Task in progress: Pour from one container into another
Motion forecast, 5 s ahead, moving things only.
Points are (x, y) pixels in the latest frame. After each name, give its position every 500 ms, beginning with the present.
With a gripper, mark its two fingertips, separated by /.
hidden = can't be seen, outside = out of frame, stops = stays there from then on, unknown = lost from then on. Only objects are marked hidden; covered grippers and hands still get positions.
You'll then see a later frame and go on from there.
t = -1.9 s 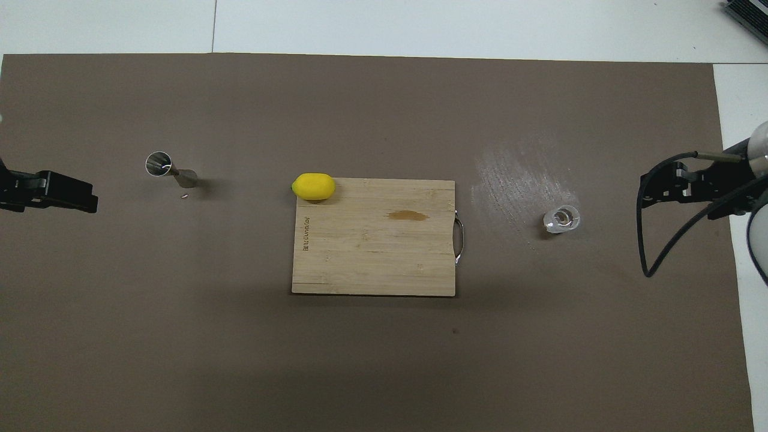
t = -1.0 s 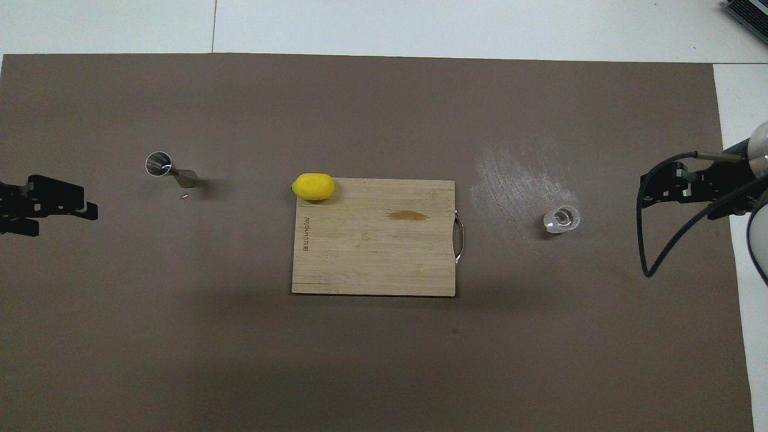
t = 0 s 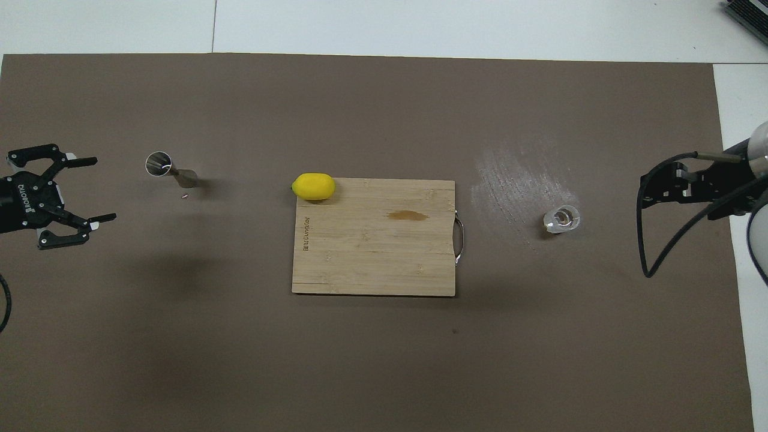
robot's left gripper: (97, 163)/(116, 213) (108, 173)/(139, 206) (133, 177)/(167, 203) (146, 172)/(182, 194) (141, 166)/(179, 186) (144, 161)/(180, 180) (141, 157)/(176, 174) (145, 152)/(179, 168) (147, 153)/(178, 167) (152, 154)/(174, 164) (153, 150)/(175, 160)

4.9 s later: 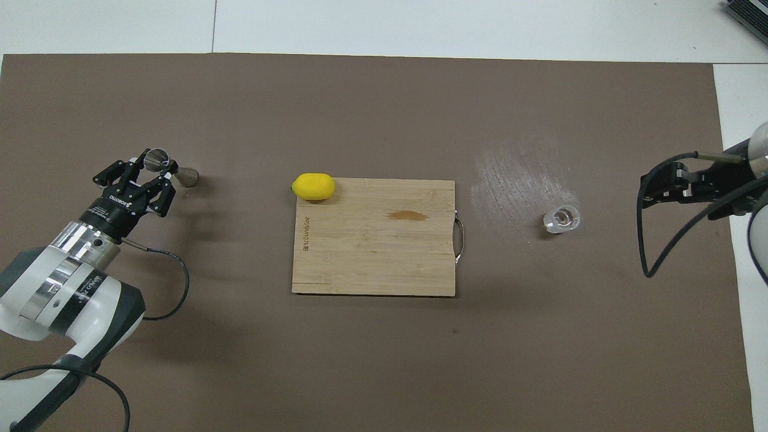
steel jigger: (170, 168) (213, 140) (311, 150) (405, 183) (414, 193) (420, 202) (421, 207) (420, 208) (422, 215) stops
robot's left gripper: (153, 152)/(175, 162) (203, 124)/(225, 138) (295, 121)/(316, 139) (399, 163)/(417, 184) (413, 179)/(429, 199) (419, 189)/(434, 209) (420, 192)/(435, 212) (418, 191)/(433, 211) (407, 189)/(433, 225) (419, 194)/(444, 233) (389, 162)/(419, 205)
robot's right gripper: (708, 213)/(643, 202) (722, 213)/(654, 202) (718, 216)/(654, 193) (691, 230)/(647, 185) (651, 225)/(628, 175) (613, 227)/(602, 183) (598, 237)/(590, 196) (584, 242)/(578, 202) (572, 239)/(565, 199) (568, 236)/(563, 197) (554, 233)/(550, 195)

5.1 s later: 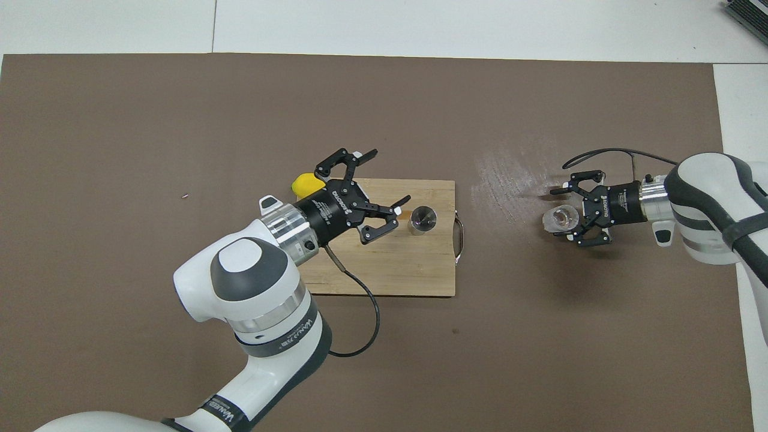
small clear glass: (560, 220) (560, 218) (559, 213) (538, 207) (493, 198) (459, 195) (452, 198) (448, 204) (443, 209) stops
robot's left gripper: (372, 151)/(404, 193) (290, 107)/(319, 154) (209, 82)/(219, 133) (197, 87)/(171, 124) (166, 124)/(117, 143) (106, 184)/(43, 181) (95, 198)/(31, 195) (96, 198)/(33, 194) (76, 201)/(11, 201) (87, 208)/(20, 205) (85, 208)/(19, 205)
robot's right gripper: (554, 233)/(551, 196) (554, 232)/(551, 197) (554, 226)/(552, 204) (535, 222)/(531, 199) (490, 215)/(485, 191) (460, 213)/(455, 188) (458, 215)/(452, 191) (456, 219)/(447, 195) (456, 220)/(446, 198) stops

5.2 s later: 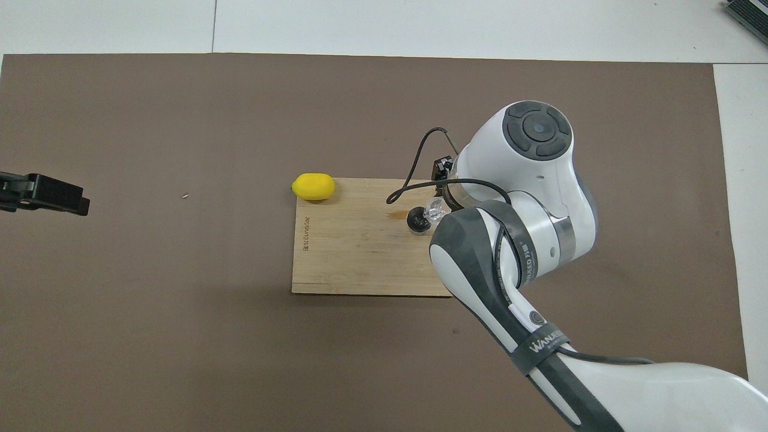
small clear glass: (437, 210) (445, 204) (465, 197) (510, 197) (546, 204) (556, 216) (553, 225) stops
robot's right gripper: (451, 222)/(440, 199) (455, 218)/(447, 194) (458, 215)/(452, 190) (502, 215)/(497, 192) (549, 219)/(546, 196) (553, 229)/(548, 207) (549, 239)/(542, 218) (554, 245)/(544, 219) (575, 247)/(558, 210) (599, 235)/(570, 203) (599, 218)/(552, 204)

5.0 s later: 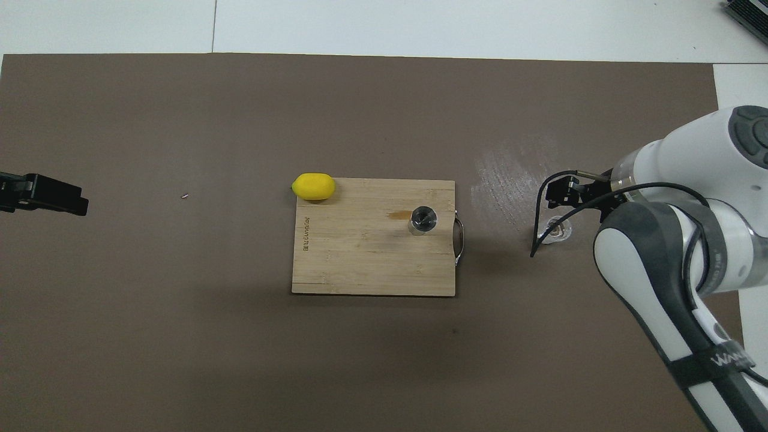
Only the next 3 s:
robot's right gripper: (600, 218)/(552, 204) (698, 199)/(634, 189) (732, 207)/(664, 194) (715, 219)/(649, 207) (725, 220)/(657, 208) (729, 215)/(661, 202) (730, 212)/(661, 202)

